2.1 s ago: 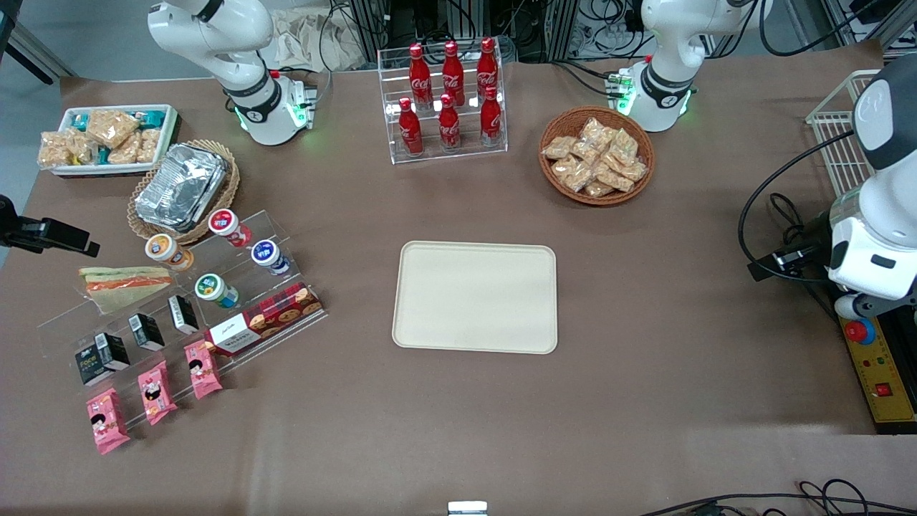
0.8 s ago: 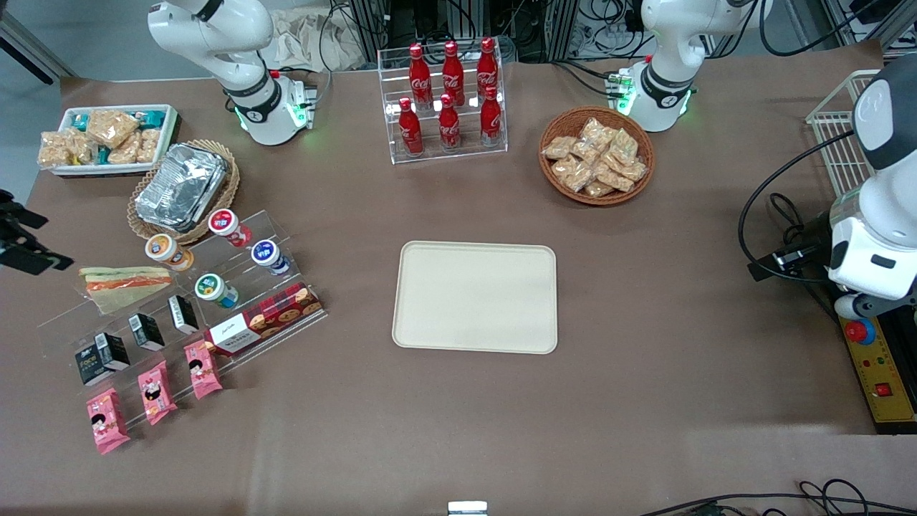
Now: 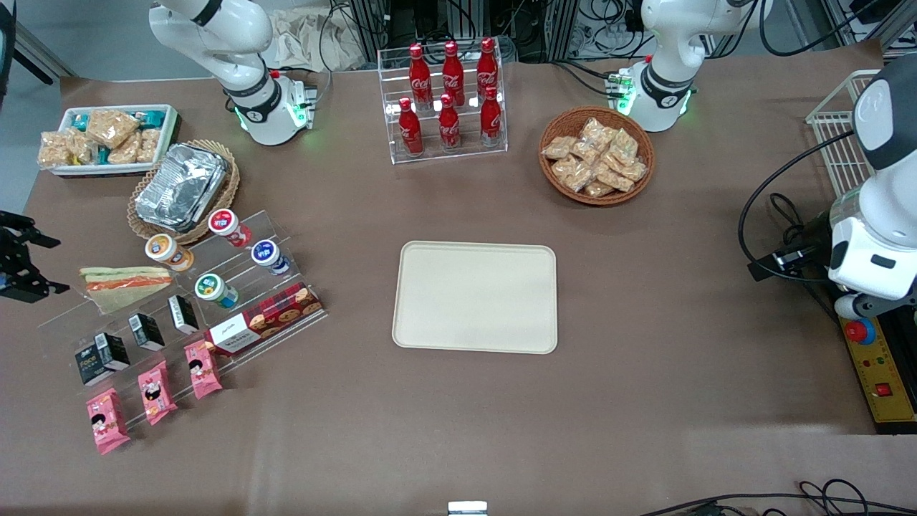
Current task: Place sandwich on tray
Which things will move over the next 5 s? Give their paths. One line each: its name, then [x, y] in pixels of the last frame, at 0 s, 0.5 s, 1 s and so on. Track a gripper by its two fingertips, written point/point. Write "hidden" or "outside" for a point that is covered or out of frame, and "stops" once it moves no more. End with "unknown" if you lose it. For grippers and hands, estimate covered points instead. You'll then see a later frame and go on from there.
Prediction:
wrapped triangular sandwich: [125, 285] [125, 285] [125, 285] [125, 285] [125, 285] [116, 283] [88, 279] [61, 274] [51, 275] [93, 285] [184, 290]
black robot gripper: [69, 288]/[60, 242] [94, 299]/[89, 256] [112, 297]/[104, 256] [118, 297]/[112, 258] [123, 296]/[117, 265] [115, 290]/[108, 270] [85, 283]/[79, 268] [55, 276]/[50, 266] [48, 274]/[43, 268] [97, 281]/[92, 272] [186, 282]/[185, 266]

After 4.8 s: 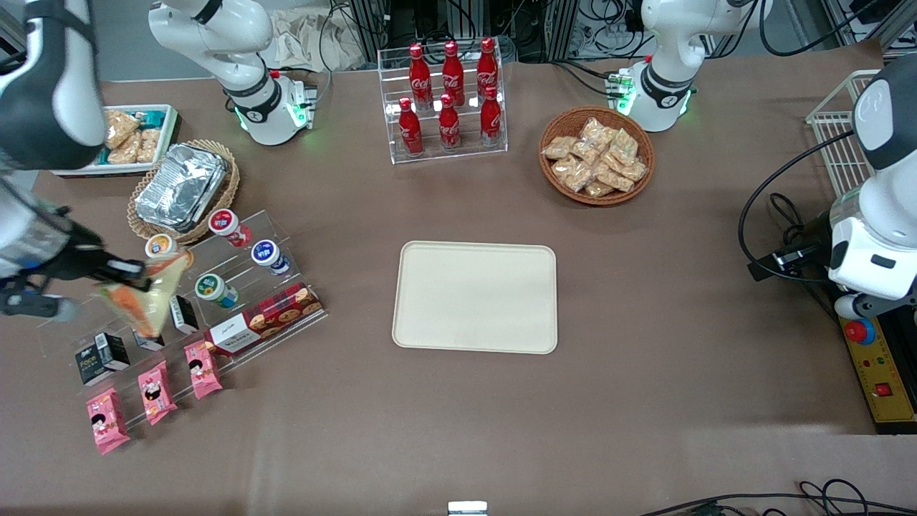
wrapped triangular sandwich: [148, 291] [262, 287] [339, 288] [396, 294] [427, 307] [458, 319] [478, 326] [477, 327] [462, 334] [455, 334] [454, 334]
black robot gripper: [150, 285]/[146, 269] [261, 275]/[268, 258] [331, 285]/[342, 271] [385, 296]/[397, 285] [416, 309]/[426, 298] [447, 323]/[456, 311] [468, 331]/[475, 319] [467, 331]/[474, 320] [454, 339]/[460, 328] [449, 350]/[458, 326] [451, 353]/[460, 326]

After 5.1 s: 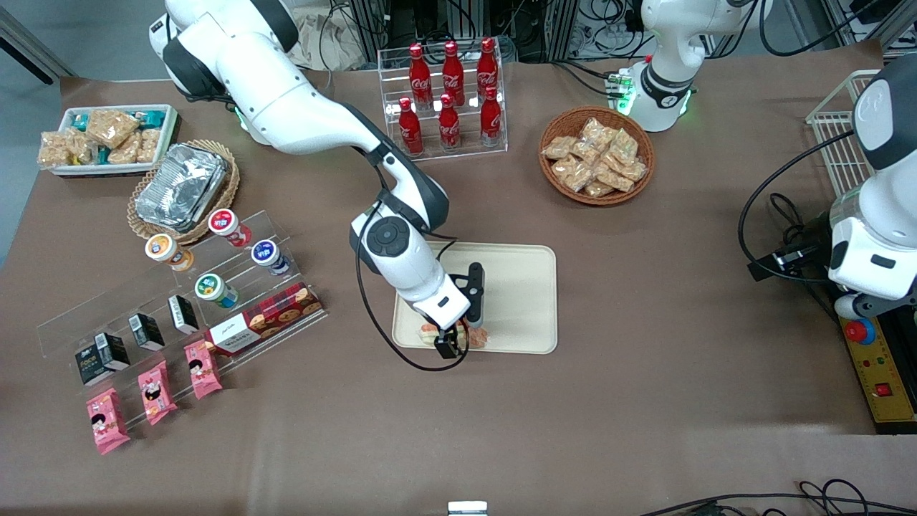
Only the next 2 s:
black robot gripper: [451, 354]/[460, 327] [379, 350]/[389, 324] [249, 326]/[254, 300] [158, 273]/[150, 254] [121, 228]/[113, 209]

